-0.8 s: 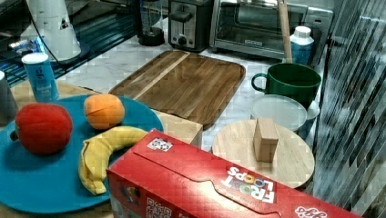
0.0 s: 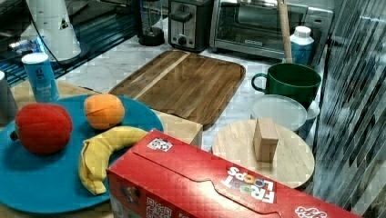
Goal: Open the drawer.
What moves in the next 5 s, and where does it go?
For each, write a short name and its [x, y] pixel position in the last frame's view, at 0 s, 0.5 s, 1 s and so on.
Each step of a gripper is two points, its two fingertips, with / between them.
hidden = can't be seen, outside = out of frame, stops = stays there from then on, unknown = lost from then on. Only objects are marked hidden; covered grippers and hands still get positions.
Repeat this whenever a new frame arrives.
black robot gripper: outside [136, 30]/[173, 21] [130, 52]/[164, 42] [126, 73]/[158, 60] [133, 86]/[161, 73] [132, 98]/[158, 86] [124, 110]/[150, 99] [119, 117]/[145, 107] [121, 119]/[148, 108] [141, 105]/[167, 97] [157, 93]/[181, 87]

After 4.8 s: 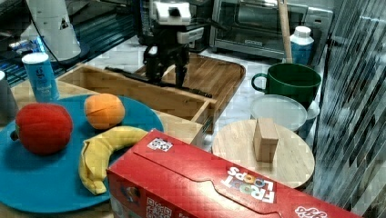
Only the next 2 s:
wooden drawer with black handle: [128, 111] [135, 105] [142, 98] [148, 93] [148, 93]
black robot gripper: [153, 96]/[179, 90] [162, 89]/[185, 83] [172, 82]/[191, 76] [179, 76]/[195, 71] [179, 76]/[195, 71]

